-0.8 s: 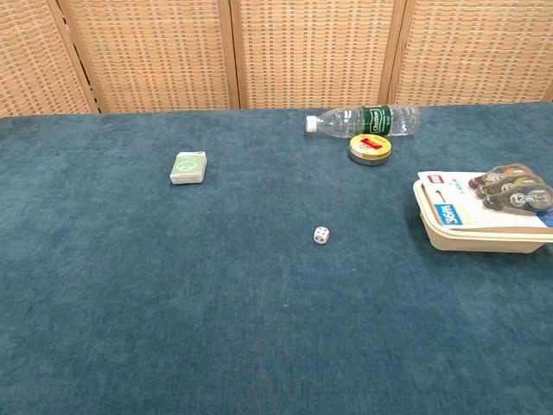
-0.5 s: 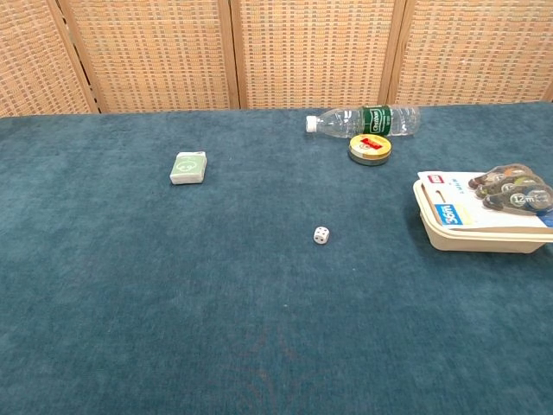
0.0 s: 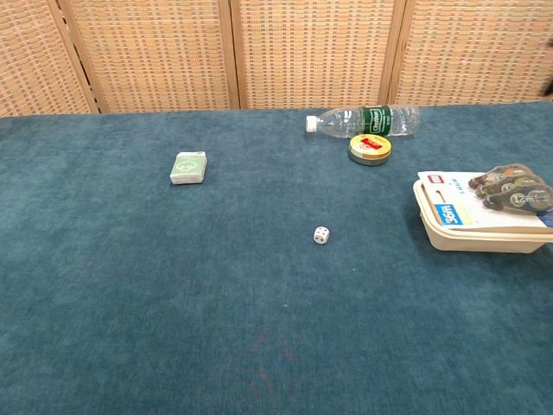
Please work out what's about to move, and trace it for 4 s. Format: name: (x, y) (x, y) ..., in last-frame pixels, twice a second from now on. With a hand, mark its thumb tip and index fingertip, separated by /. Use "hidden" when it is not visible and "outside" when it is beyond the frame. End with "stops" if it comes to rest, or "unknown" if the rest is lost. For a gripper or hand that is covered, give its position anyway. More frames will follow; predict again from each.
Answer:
small white die: (321, 235) (321, 235) (321, 235) (321, 235) (321, 236) (320, 236) (310, 211) (303, 185) (308, 198)
silver and black robot hand: outside (409, 199)/(389, 167) (379, 215)/(364, 188) (338, 233)/(329, 211) (324, 241)/(318, 222) (321, 245)/(318, 229) (309, 218)/(305, 204) (312, 151)/(295, 114) (331, 104)/(296, 33)

